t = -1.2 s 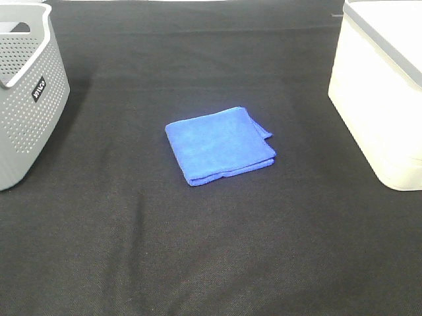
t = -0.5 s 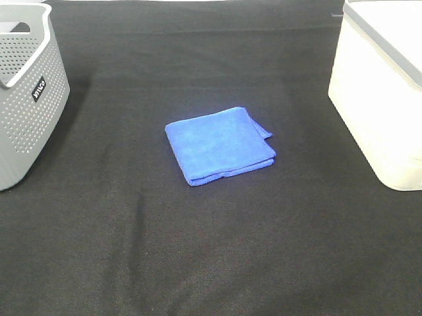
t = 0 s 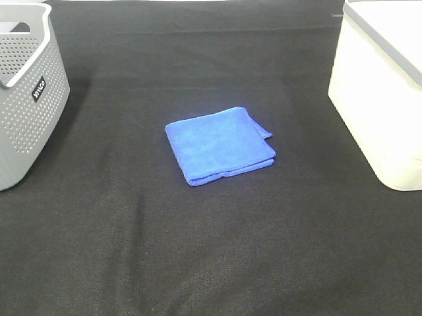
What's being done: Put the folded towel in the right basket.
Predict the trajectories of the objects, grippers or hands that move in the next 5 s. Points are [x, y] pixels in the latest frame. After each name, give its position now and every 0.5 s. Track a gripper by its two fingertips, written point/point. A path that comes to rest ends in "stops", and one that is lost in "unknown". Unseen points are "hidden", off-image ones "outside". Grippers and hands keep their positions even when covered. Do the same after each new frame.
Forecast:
black robot gripper: outside outside outside outside outside outside outside outside [244, 89]/[286, 92] [241, 122]/[279, 123] [245, 138]/[282, 135]

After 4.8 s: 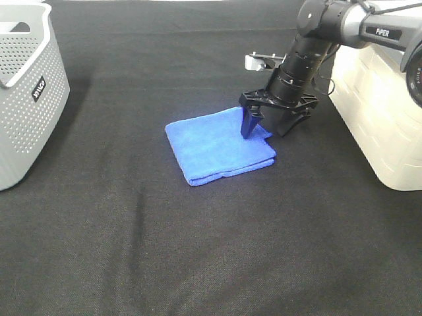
folded blue towel: [220, 145] [217, 147] [212, 142] [216, 74] [218, 25] hidden hidden hidden hidden hidden hidden
black robot gripper: [245, 138]/[282, 136] [228, 143]/[264, 139] [195, 142]/[229, 136] [201, 66]/[221, 63] [223, 10]/[234, 11] [292, 12]/[304, 14] [361, 13]/[375, 18] [407, 13]/[421, 19] [406, 12]/[421, 16] outside outside

